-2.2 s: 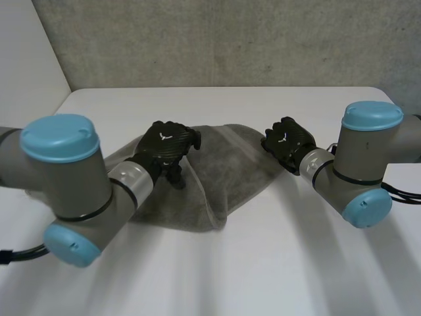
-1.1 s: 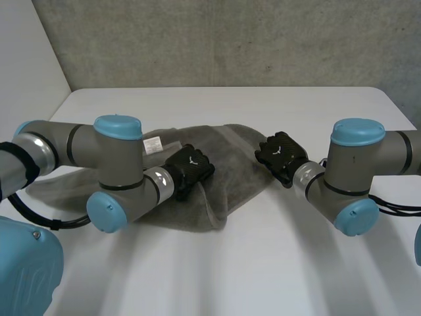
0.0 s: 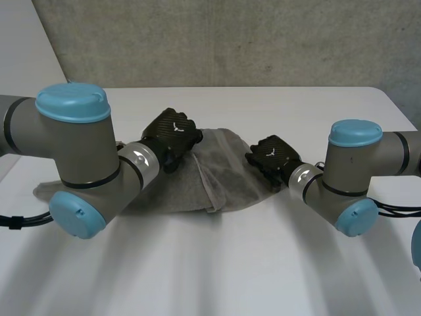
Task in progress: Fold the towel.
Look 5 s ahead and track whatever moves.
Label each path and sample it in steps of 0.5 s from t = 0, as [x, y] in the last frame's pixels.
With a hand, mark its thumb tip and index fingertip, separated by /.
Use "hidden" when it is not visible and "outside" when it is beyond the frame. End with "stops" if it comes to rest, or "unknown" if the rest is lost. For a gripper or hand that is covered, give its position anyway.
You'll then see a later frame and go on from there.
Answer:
gray towel: [172, 173] [181, 172] [181, 161] [179, 150] [174, 116] [195, 128] [216, 186] [217, 192] [219, 191] [221, 190] [220, 166]
left black-gloved robot hand: [182, 154]/[197, 141] [179, 145]/[191, 132] [171, 118]/[184, 102] [162, 87]/[176, 68] [129, 53]/[138, 29] [129, 120]/[139, 98] [157, 235]/[177, 207] [144, 241]/[167, 204] [144, 242]/[163, 211] [143, 243]/[159, 219] [105, 182]/[117, 158]
right black-gloved robot hand: [275, 189]/[248, 160] [257, 203]/[232, 165] [227, 207]/[216, 170] [218, 191]/[213, 172] [236, 114]/[219, 87] [268, 118]/[247, 89] [285, 202]/[269, 182] [292, 205]/[278, 182] [293, 207]/[277, 186] [293, 209]/[277, 189] outside

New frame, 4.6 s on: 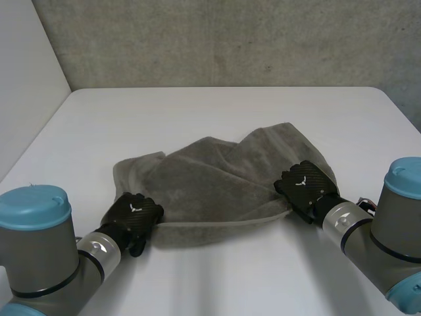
gray towel: [221, 190] [219, 161] [217, 132] [215, 112] [213, 129] [211, 146] [209, 159] [213, 162] [219, 178] [222, 181] [224, 180]
left black-gloved robot hand: [143, 244]/[159, 221] [95, 167]/[107, 143] [47, 91]/[56, 65] [16, 40]/[22, 14] [50, 93]/[58, 69] [84, 145]/[94, 124] [107, 185]/[118, 166] [78, 150]/[92, 121] [112, 148]/[122, 126] [129, 162]/[139, 126] [137, 177]/[148, 122]
right black-gloved robot hand: [293, 209]/[277, 190] outside outside outside outside outside [311, 181]/[298, 168] [354, 147]/[336, 134] [340, 163]/[323, 147] [336, 181]/[316, 158] [339, 195]/[315, 165]

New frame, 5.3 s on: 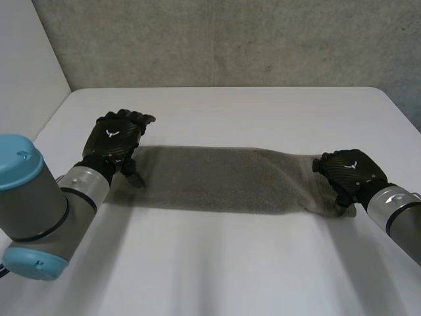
gray towel: [225, 180] [224, 180] [303, 192] [282, 194] [261, 196] [256, 196] [242, 199] [233, 202] [236, 203] stops
left black-gloved robot hand: [142, 186]/[154, 119] [143, 195]/[154, 128] [137, 188]/[149, 119] [161, 192]/[179, 122] [185, 196]/[208, 125] [196, 205]/[221, 135] [168, 174]/[182, 98] [164, 166]/[173, 89] [189, 198]/[203, 127] [204, 213]/[221, 145] [204, 199]/[220, 128]
right black-gloved robot hand: [341, 203]/[314, 169] [337, 206]/[326, 189] outside outside [320, 224]/[289, 170] [325, 218]/[304, 185] [243, 229]/[229, 214] [227, 218]/[208, 181] [269, 205]/[245, 147] [274, 206]/[251, 149] [278, 191]/[255, 130]

